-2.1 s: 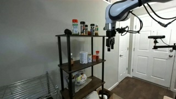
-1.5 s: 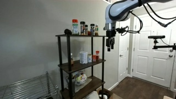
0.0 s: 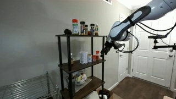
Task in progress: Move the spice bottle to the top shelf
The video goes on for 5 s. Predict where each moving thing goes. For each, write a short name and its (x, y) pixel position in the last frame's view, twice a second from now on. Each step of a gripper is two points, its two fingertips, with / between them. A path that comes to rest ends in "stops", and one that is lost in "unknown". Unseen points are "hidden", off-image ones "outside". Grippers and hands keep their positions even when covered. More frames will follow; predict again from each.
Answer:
gripper: (105, 55)/(101, 57) (102, 55)/(98, 57) (99, 55)/(94, 57) (98, 55)/(93, 57) (98, 55)/(93, 57) (98, 57)/(92, 58) (97, 54)/(92, 54) (99, 56)/(94, 56) (98, 55)/(92, 55) (95, 54)/(89, 54) (96, 55)/(91, 54)

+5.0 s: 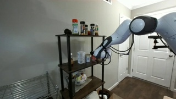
gripper: (96, 55)/(91, 54) (98, 56)/(92, 56) (99, 57)/(94, 57) (99, 57)/(94, 57) (99, 56)/(93, 57) (98, 56)/(93, 57) (99, 58)/(93, 59) (100, 58)/(94, 58) (100, 59)/(94, 59) (98, 59)/(94, 59) (97, 59)/(95, 59)

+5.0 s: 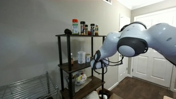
gripper: (97, 59)/(95, 59) (95, 59)/(95, 59) (92, 59)/(91, 59) (92, 56)/(90, 56) (95, 52)/(90, 51) (100, 52)/(94, 51) (100, 53)/(94, 53) (100, 56)/(94, 55) (99, 56)/(93, 56) (97, 57)/(91, 57) (97, 57)/(91, 56)

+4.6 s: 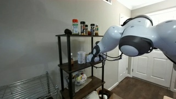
gripper: (97, 57)/(91, 57) (97, 57)/(91, 56) (98, 57)/(92, 56) (99, 57)/(93, 56) (100, 57)/(94, 56) (100, 57)/(94, 56) (98, 57)/(95, 57) (98, 57)/(94, 57) (98, 58)/(95, 58) (100, 59)/(96, 59) (101, 59)/(97, 59)

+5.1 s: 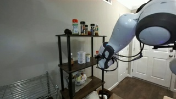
short red spice bottle: hidden hidden (102, 52) (103, 47) (104, 44) (104, 44) (105, 44) (105, 42) (107, 38) (107, 32) (106, 30)
gripper: (101, 59)/(97, 59) (102, 56)/(98, 56) (104, 50)/(100, 50) (106, 45)/(102, 45) (107, 42)/(103, 41) (107, 42)/(103, 41) (107, 42)/(103, 41) (107, 41)/(103, 41) (111, 37)/(107, 36) (110, 30)/(106, 29) (108, 28)/(104, 27)

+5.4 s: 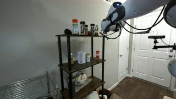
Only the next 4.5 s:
short red spice bottle: (105, 31) (104, 30) (103, 29) (102, 29) (101, 30) (101, 31) (102, 32) stops
gripper: (108, 29)/(104, 29) (106, 29)/(102, 28) (106, 27)/(102, 27) (104, 29)/(100, 29) (103, 31)/(99, 30) (103, 32)/(99, 31) (104, 32)/(100, 31) (104, 32)/(100, 31) (106, 32)/(100, 31) (107, 32)/(100, 31)

